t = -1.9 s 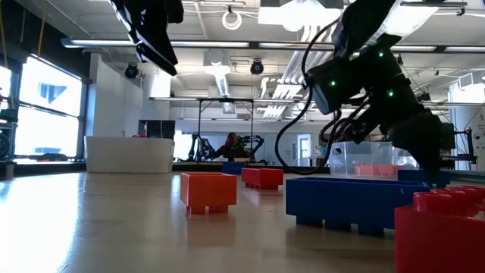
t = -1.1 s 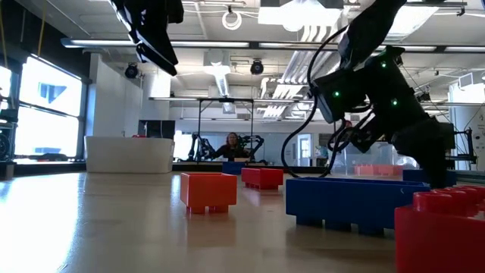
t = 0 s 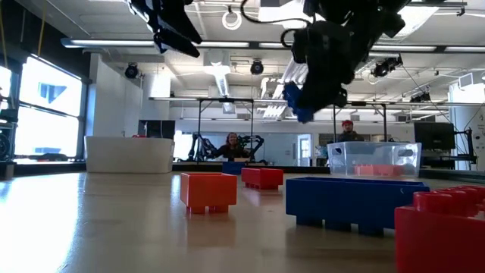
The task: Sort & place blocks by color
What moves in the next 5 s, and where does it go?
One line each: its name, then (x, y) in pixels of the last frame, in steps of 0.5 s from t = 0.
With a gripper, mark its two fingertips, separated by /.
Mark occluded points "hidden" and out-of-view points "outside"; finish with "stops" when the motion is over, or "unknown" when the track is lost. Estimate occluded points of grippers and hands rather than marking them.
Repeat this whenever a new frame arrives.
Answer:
long blue block: (299, 102) (255, 40) (246, 15) (248, 22) (250, 28) (247, 25) (244, 27) (193, 47) (53, 40) hidden hidden
robot's left gripper: (200, 55)/(201, 44) (214, 31)/(214, 15) (227, 12)/outside (241, 28)/(242, 10) (252, 26)/(255, 8) (254, 21)/(255, 9) (251, 23)/(251, 16) (206, 45)/(202, 36) (85, 45)/(69, 30) outside outside
robot's right gripper: (296, 109)/(299, 116) (249, 45)/(250, 53) (240, 19)/(240, 27) (244, 39)/(246, 46) (244, 37)/(245, 44) (241, 26)/(242, 34) (245, 30)/(246, 45) (287, 49)/(282, 74) (337, 56)/(323, 84) (431, 80)/(403, 109) outside

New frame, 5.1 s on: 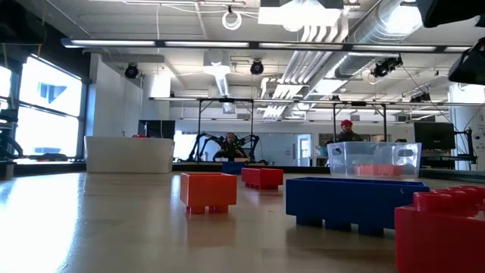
long orange block: hidden hidden hidden hidden hidden hidden hidden hidden (359, 115) (336, 89) (345, 100)
robot's left gripper: outside outside outside outside (77, 34)/outside (130, 68)/(111, 49) (143, 82)/(128, 71) (149, 85)/(133, 77) (152, 86)/(137, 80) (168, 85)/(157, 84) (172, 92)/(166, 94)
robot's right gripper: outside outside outside outside outside outside outside (461, 176)/(452, 175) (350, 114)/(353, 115) (332, 91)/(337, 91) (342, 100)/(348, 98)

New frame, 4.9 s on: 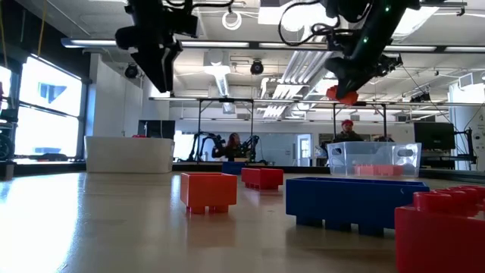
long orange block: (343, 96) (354, 119) (361, 141) (362, 154) (363, 167) stops
small blue block: (233, 168) (233, 168) (233, 168) (233, 168) (233, 168) (233, 168) (233, 168) (233, 168) (233, 166) (233, 157) (225, 123)
robot's left gripper: (170, 91)/(164, 93) (193, 91)/(194, 92) (205, 87)/(211, 86) (215, 106)/(222, 107) (230, 120)/(238, 120) (231, 142)/(239, 143) (227, 159)/(236, 160) (226, 170)/(235, 171) (229, 172)/(231, 172) (228, 165)/(230, 165) (221, 130)/(222, 129)
robot's right gripper: (339, 99)/(345, 96) (354, 117)/(360, 114) (359, 144)/(366, 142) (357, 150)/(367, 147) (348, 148)/(360, 147) (336, 128)/(349, 130) (328, 123)/(340, 125) (323, 121)/(334, 124) (314, 113)/(324, 120) (325, 105)/(334, 116) (310, 81)/(316, 97)

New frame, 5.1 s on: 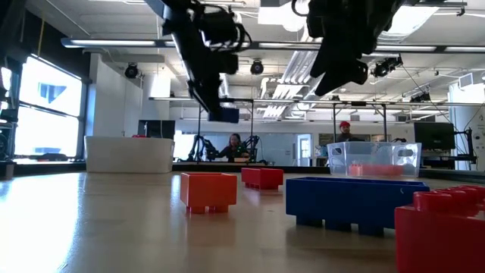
small blue block: (224, 114) (192, 74) (137, 67) (53, 60) (6, 46) hidden hidden hidden hidden hidden hidden
long blue block: (356, 205) (356, 205) (356, 205) (356, 205) (356, 205) (356, 205) (356, 205) (356, 205) (356, 205) (350, 205) (340, 206)
robot's left gripper: (219, 120)/(219, 120) (188, 81)/(187, 79) (132, 74)/(131, 70) (40, 65)/(34, 59) outside outside outside outside outside outside outside
robot's right gripper: (312, 79)/(317, 94) (359, 50)/(346, 77) (381, 9)/(354, 46) outside/(341, 35) outside outside/(349, 14) outside/(432, 48) outside/(442, 127) outside/(436, 159) outside/(433, 213) outside/(429, 239)

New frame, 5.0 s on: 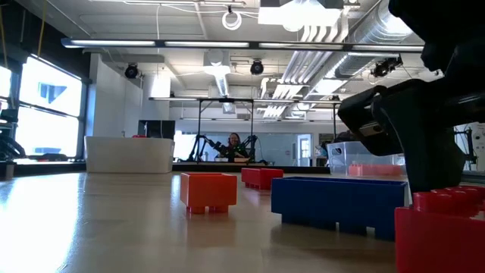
long red block: (449, 234) (426, 229) (353, 121) (270, 64) (250, 60) (246, 56) (241, 48) (236, 45) (224, 58) (212, 70) (168, 94)
long blue block: (340, 206) (338, 206) (330, 204) stops
robot's left gripper: outside (70, 32)/(50, 19) (134, 62)/(132, 59) (185, 65)/(187, 57) (222, 33)/(223, 13) (228, 36)/(232, 14) (229, 50)/(237, 24) (233, 45)/(240, 23) (239, 34)/(241, 26) (224, 57)/(226, 51) (172, 91)/(174, 91)
robot's right gripper: outside/(429, 239) outside/(441, 236) (411, 137)/(370, 147) (270, 63)/(266, 68) (254, 69)/(257, 67) (257, 64)/(262, 60) (249, 59)/(255, 56) (242, 48)/(249, 46) (241, 43)/(247, 40) (236, 41)/(250, 38) (242, 62)/(255, 65)

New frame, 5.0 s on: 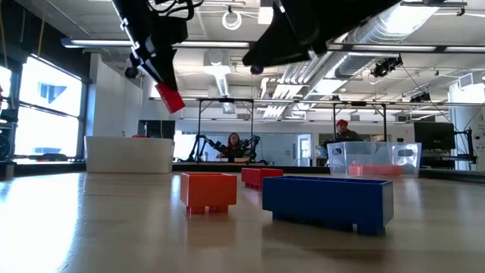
long red block: (168, 94) (144, 107) (139, 127) (138, 135) hidden hidden hidden hidden hidden hidden hidden
robot's left gripper: (172, 91)/(174, 91) (147, 104)/(150, 104) (142, 123)/(145, 124) (140, 133)/(145, 134) (135, 132)/(143, 136) (153, 123)/(161, 121) (162, 117)/(168, 110) (174, 100)/(178, 86) (194, 77)/(195, 56) stops
robot's right gripper: (242, 62)/(255, 65) (264, 101)/(273, 104) (264, 100)/(272, 104) (263, 100)/(272, 104) (293, 99)/(295, 107) (417, 96)/(391, 116) outside outside outside outside outside

